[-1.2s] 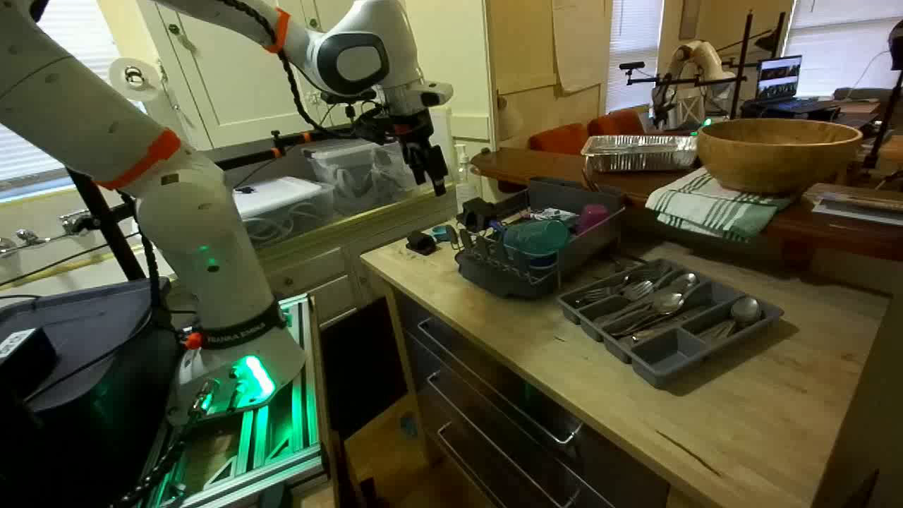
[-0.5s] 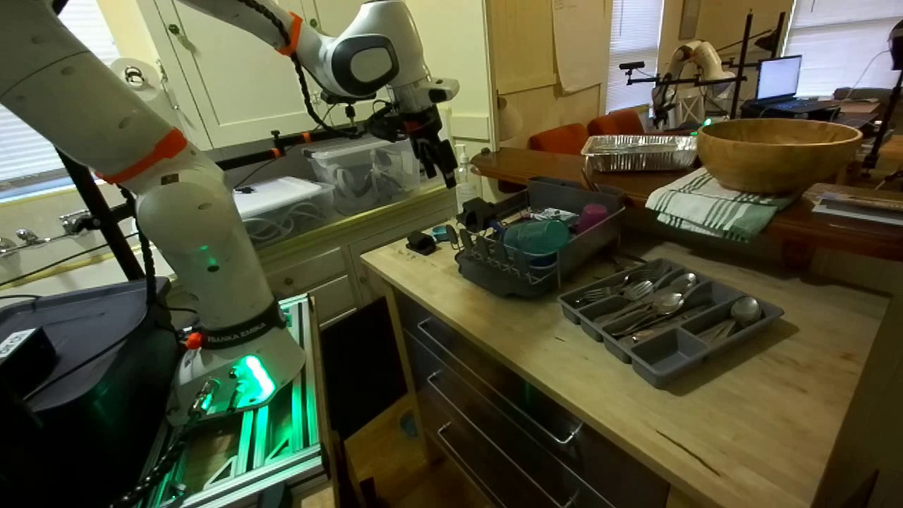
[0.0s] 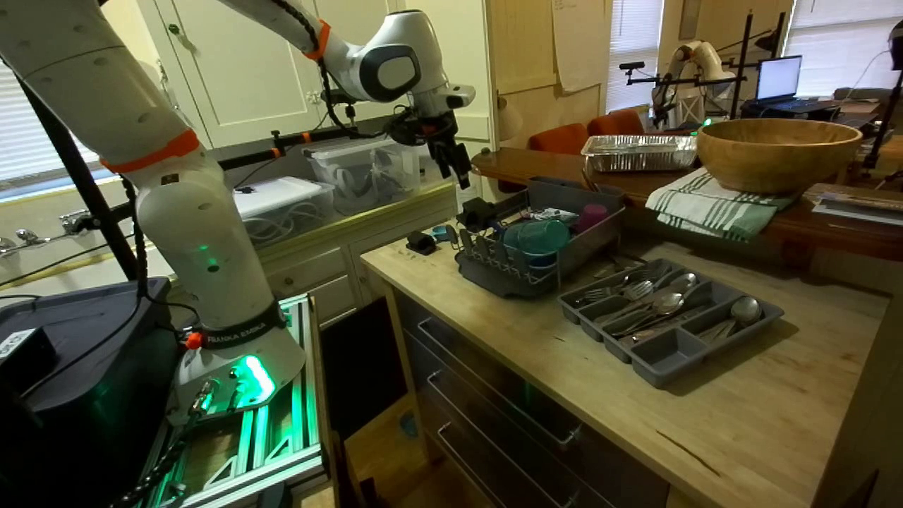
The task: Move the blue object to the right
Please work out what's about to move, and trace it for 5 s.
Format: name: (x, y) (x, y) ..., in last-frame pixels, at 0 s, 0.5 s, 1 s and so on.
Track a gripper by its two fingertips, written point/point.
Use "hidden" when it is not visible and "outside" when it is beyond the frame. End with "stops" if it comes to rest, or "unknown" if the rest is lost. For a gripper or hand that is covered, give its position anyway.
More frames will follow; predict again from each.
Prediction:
gripper: (465, 188)/(448, 178) (467, 187)/(450, 176) (480, 197)/(467, 186) (489, 204)/(478, 193) (480, 193)/(476, 185) (452, 191)/(454, 188) (449, 192)/(460, 187) (454, 204)/(474, 194) (463, 210)/(485, 197) (462, 216)/(483, 204) (467, 217)/(482, 209)

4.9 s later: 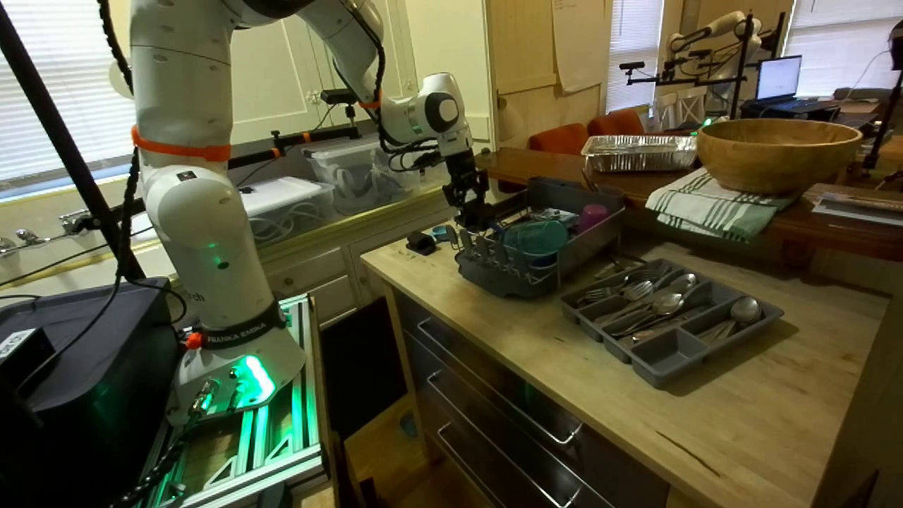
blue ladle with black grip: (514, 223) (506, 212) (502, 174) (511, 179) (525, 186) (543, 193) (562, 203) (579, 213) (602, 219) (642, 240) (651, 261)
gripper: (467, 217)/(482, 209) (460, 203)/(474, 195) (456, 166)/(469, 157) (462, 175)/(471, 166) (467, 166)/(473, 158) (477, 176)/(483, 167) (498, 205)/(495, 195) (512, 207)/(507, 195) (526, 219)/(512, 210) (585, 245)/(565, 236) (595, 259)/(575, 250)

